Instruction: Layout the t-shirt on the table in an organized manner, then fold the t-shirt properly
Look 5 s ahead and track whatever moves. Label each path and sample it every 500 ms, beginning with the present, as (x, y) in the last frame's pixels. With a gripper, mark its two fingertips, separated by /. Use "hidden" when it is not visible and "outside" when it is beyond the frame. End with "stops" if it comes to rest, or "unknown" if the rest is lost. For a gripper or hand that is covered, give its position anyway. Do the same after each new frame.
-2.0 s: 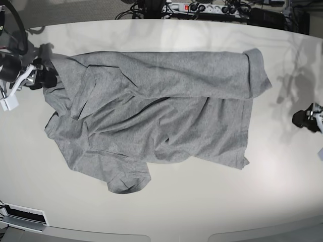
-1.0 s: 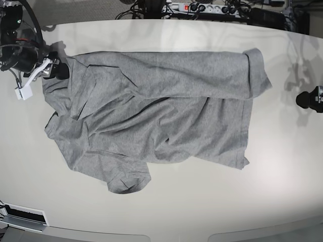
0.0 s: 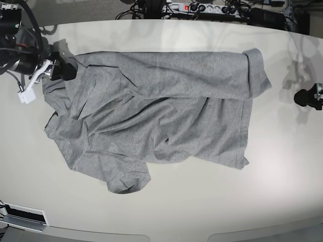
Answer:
robot's left gripper: (309, 99)/(299, 98) (308, 99)/(299, 98) (309, 98)/(299, 98) (309, 98)/(299, 98) (309, 97)/(299, 97) (308, 97)/(298, 97) (309, 98)/(299, 97) (307, 99)/(298, 99) (305, 98)/(296, 97) (292, 81)/(284, 81) (262, 72)/(254, 74)
robot's right gripper: (75, 77)/(63, 80) (73, 81)/(72, 81) (64, 87)/(63, 87) (48, 88)/(47, 88) (42, 86)/(30, 88) (54, 78)/(39, 79) (60, 77)/(47, 78) (64, 77)/(48, 78) (76, 78)/(63, 78) (71, 76)/(69, 76) (75, 75)/(73, 76)

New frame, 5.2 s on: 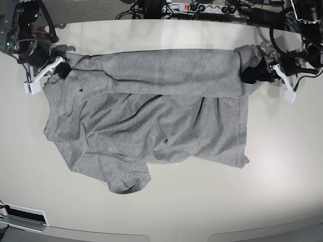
grey t-shirt: (147, 111) (147, 110) (151, 108) (154, 92) (158, 79) (159, 77) (159, 77) (159, 77) (160, 79) (163, 84) (164, 85)
robot's left gripper: (253, 73)/(245, 75) (231, 69)/(230, 69) (261, 92)/(260, 92) (261, 64)/(260, 63) (272, 50)/(269, 46) (292, 83)/(283, 73) (290, 109)/(279, 110) (273, 111)/(263, 116) (259, 118)/(257, 119) (273, 153)/(273, 154) (272, 148)/(271, 148)
robot's right gripper: (75, 75)/(73, 75) (78, 71)/(76, 71) (63, 74)/(62, 75) (67, 46)/(65, 48) (71, 36)/(60, 45) (73, 50)/(56, 64) (73, 54)/(57, 68) (73, 54)/(57, 67) (74, 56)/(57, 69) (63, 96)/(44, 105) (73, 131)/(59, 131)

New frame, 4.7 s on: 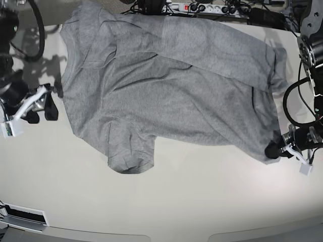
grey t-shirt: (164, 85) (164, 85) (164, 85) (163, 95) (158, 103) (152, 111) stops
robot's left gripper: (272, 150)/(272, 150) (271, 146)/(271, 147) (271, 146)/(271, 147) (272, 154)/(272, 154) (276, 177)/(275, 178) (278, 140)/(275, 141) (279, 156)/(279, 156) (281, 146)/(281, 146) (275, 128)/(274, 129) (274, 122)/(269, 125) (274, 123)/(269, 125)
robot's right gripper: (61, 117)/(45, 122) (75, 138)/(63, 135) (87, 137)/(77, 134) (83, 156)/(82, 156) (59, 185)/(58, 185) (56, 169)/(55, 169) (57, 166)/(56, 166) (57, 162)/(56, 162) (72, 146)/(71, 146) (64, 144)/(62, 144) (75, 176)/(61, 177)

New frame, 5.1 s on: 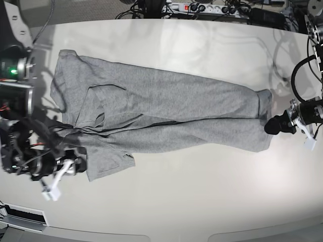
grey t-shirt: (151, 113) (151, 113) (151, 114) (152, 113) (153, 108) (152, 104) stops
robot's right gripper: (87, 169)/(72, 170) (101, 168)/(84, 169) (96, 165)/(94, 165) (106, 179)/(105, 179) (107, 138)/(106, 139) (107, 100)/(106, 101) (103, 97)/(85, 113) (114, 124)/(95, 133) (122, 126)/(111, 130) (120, 123)/(110, 127) (118, 127)/(117, 127)

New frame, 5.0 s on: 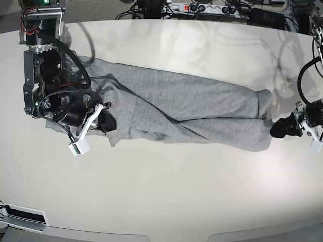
robot's left gripper: (278, 127)/(275, 130) (278, 127)/(275, 130) (278, 128)/(275, 131) (278, 128)/(275, 131) (292, 129)/(289, 132) (290, 123)/(281, 128) (285, 126)/(274, 129) (261, 125)/(249, 125) (273, 117)/(260, 117) (259, 109)/(256, 109) (266, 111)/(265, 111)
robot's right gripper: (118, 127)/(117, 127) (129, 116)/(128, 116) (124, 85)/(124, 85) (133, 64)/(130, 68) (122, 103)/(121, 104) (110, 92)/(110, 92) stops

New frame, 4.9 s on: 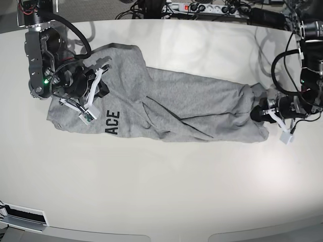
grey t-shirt: (152, 100) (160, 98) (156, 98) (145, 98) (135, 97) (134, 96) (135, 96) (135, 96) (135, 96) (109, 100) (88, 103)
robot's left gripper: (258, 110)/(257, 111) (275, 113)/(274, 113) (260, 127)/(259, 128) (208, 117)/(208, 117) (175, 118)/(175, 118) (163, 131)/(163, 131) (210, 146)/(210, 146) (259, 144)/(258, 144) (265, 144)/(265, 144) stops
robot's right gripper: (112, 90)/(111, 91) (115, 102)/(114, 102) (115, 104)/(114, 105) (115, 104)/(114, 104) (115, 104)/(114, 104) (117, 115)/(113, 118) (72, 135)/(56, 140) (76, 99)/(61, 99) (86, 99)/(75, 96) (69, 114)/(68, 114) (53, 131)/(51, 132)

